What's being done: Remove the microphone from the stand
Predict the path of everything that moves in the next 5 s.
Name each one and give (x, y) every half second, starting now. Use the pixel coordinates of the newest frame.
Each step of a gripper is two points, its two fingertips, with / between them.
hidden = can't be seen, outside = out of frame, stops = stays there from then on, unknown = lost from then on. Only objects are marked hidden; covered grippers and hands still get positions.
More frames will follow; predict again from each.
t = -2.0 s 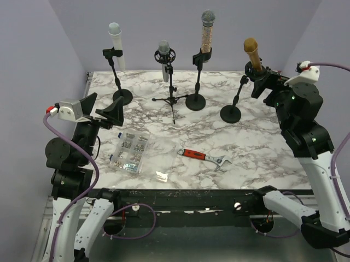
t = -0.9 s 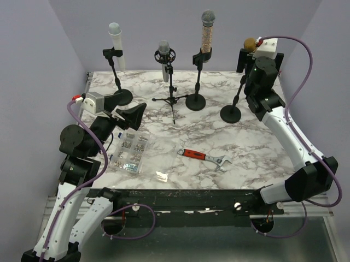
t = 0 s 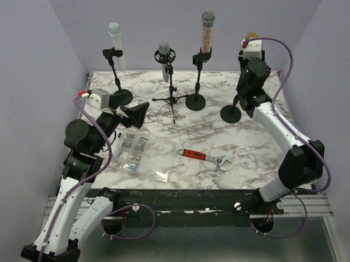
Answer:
gold microphone: (254, 54) (272, 43) (260, 58) (225, 100) (243, 130) (264, 145) (268, 160) (268, 162) (267, 159) (266, 152) (265, 151)
robot's left gripper: (129, 93)/(149, 101) (130, 93)/(150, 101) (132, 93)/(151, 102) (133, 94)/(152, 102) (138, 95)/(156, 104) (140, 97)/(159, 105) (142, 97)/(160, 106) stops
robot's right gripper: (251, 56)/(260, 56) (263, 42)/(274, 43) (253, 59)/(263, 59) (220, 93)/(227, 92) (235, 128)/(242, 131) (264, 140)/(268, 147) (271, 157)/(273, 164) (269, 160)/(271, 166) (268, 154)/(274, 172) (272, 148)/(278, 166) (273, 144)/(281, 163)

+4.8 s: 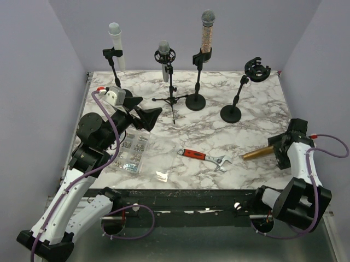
black round-base stand with shock mount: (242, 91) (242, 91) (242, 91) (242, 91) (242, 91) (242, 91) (242, 91) (242, 91) (241, 94) (240, 96) (239, 97)
robot's right gripper: (272, 147)/(279, 165) (267, 127)/(278, 144) (244, 95)/(251, 110) (245, 75)/(248, 90) (246, 75)/(248, 90) (245, 76)/(248, 89) (247, 75)/(250, 89) (246, 75)/(248, 89) (243, 79)/(244, 92) (238, 91)/(241, 106) (230, 103)/(245, 112)

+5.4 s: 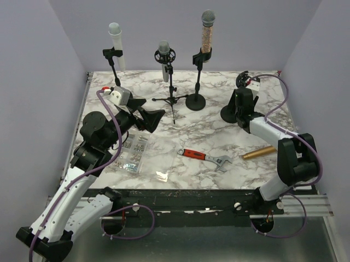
glitter microphone with silver head: (207, 36) (207, 36) (207, 36) (207, 36) (207, 36) (207, 36) (207, 36) (207, 36) (208, 36) (209, 39) (211, 49)
black round-base stand with shock mount: (239, 98) (240, 91) (241, 79) (243, 69) stops
black round-base stand with clip: (198, 80) (198, 80) (198, 80) (198, 80) (198, 80) (198, 80) (198, 80) (198, 80) (198, 81) (196, 84) (195, 95)
robot's left gripper: (147, 100)/(165, 110) (148, 100)/(165, 110) (150, 101)/(168, 109) (151, 101)/(169, 109) (150, 101)/(168, 109) (149, 100)/(167, 109) (150, 100)/(168, 109) (150, 100)/(168, 109) (151, 100)/(169, 109) (153, 98)/(171, 108) (170, 95)/(186, 102)
robot's right gripper: (233, 103)/(245, 106) (235, 97)/(240, 98) (236, 80)/(241, 81) (237, 69)/(242, 71) (232, 74)/(245, 77) (223, 59)/(240, 62) (206, 39)/(222, 37) (195, 38)/(211, 34) (195, 38)/(208, 35) (201, 41)/(209, 39) (202, 52)/(211, 50)

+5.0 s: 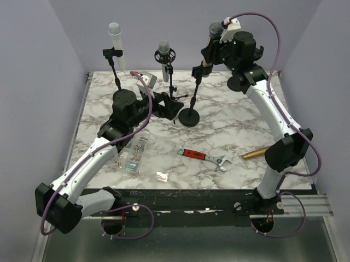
glitter microphone with silver head: (211, 49) (212, 53) (212, 55) (212, 55) (212, 55) (211, 55) (212, 53) (218, 43) (230, 46) (238, 68) (243, 101)
robot's left gripper: (168, 96)/(184, 103) (184, 75)/(201, 80) (192, 79)/(208, 86) (195, 78)/(204, 83) (192, 79)/(204, 84) (190, 77)/(207, 85) (196, 81)/(200, 83) (193, 82)/(200, 84) (191, 84)/(208, 91) (188, 80)/(205, 84) (162, 75)/(181, 84)
robot's right gripper: (202, 51)/(210, 49) (201, 57)/(210, 55) (202, 58)/(211, 56) (203, 57)/(211, 55) (203, 58)/(211, 56) (202, 58)/(211, 56) (201, 58)/(210, 56) (208, 35)/(218, 33) (221, 48)/(231, 48) (231, 62)/(241, 63) (244, 99)/(251, 104)

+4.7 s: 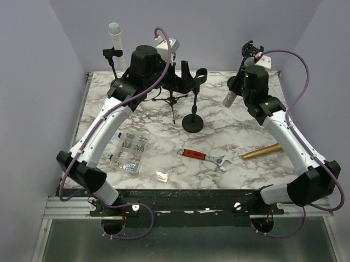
glitter microphone with silver head: (240, 86) (247, 114) (256, 128) (256, 137) stops
robot's left gripper: (179, 78)/(196, 83) (152, 85)/(172, 95) (151, 84)/(172, 94) (152, 84)/(172, 95) (152, 85)/(172, 95) (153, 85)/(173, 95) (154, 85)/(174, 96) stops
robot's right gripper: (234, 81)/(243, 83) (246, 112)/(251, 118) (255, 126)/(258, 133) (256, 135)/(259, 142) (255, 137)/(258, 144) (255, 136)/(258, 144) (254, 131)/(259, 144) (256, 127)/(263, 142) (248, 109)/(258, 125) (203, 90)/(210, 100) (194, 81)/(199, 91)

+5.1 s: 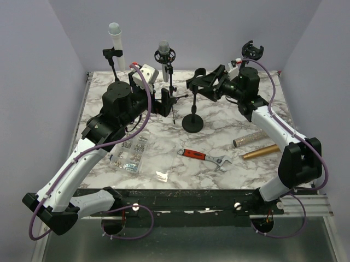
black round-base stand with clip: (195, 102) (194, 102) (194, 106) (194, 110) (194, 109) (196, 101) (207, 81) (211, 74) stops
robot's left gripper: (155, 86)/(176, 97) (155, 86)/(175, 97) (156, 86)/(176, 97) (156, 86)/(176, 97) (156, 87)/(176, 97) (156, 87)/(177, 98) (156, 87)/(177, 98) (157, 87)/(178, 98) (159, 88)/(179, 99) (161, 90)/(181, 101) (164, 93)/(184, 99)
robot's right gripper: (193, 82)/(198, 91) (194, 83)/(197, 88) (194, 93)/(197, 98) (193, 99)/(196, 104) (194, 99)/(197, 103) (193, 88)/(197, 92) (209, 66)/(211, 71) (213, 60)/(215, 65) (214, 58)/(219, 67) (218, 77)/(228, 87) (199, 116)/(211, 122)

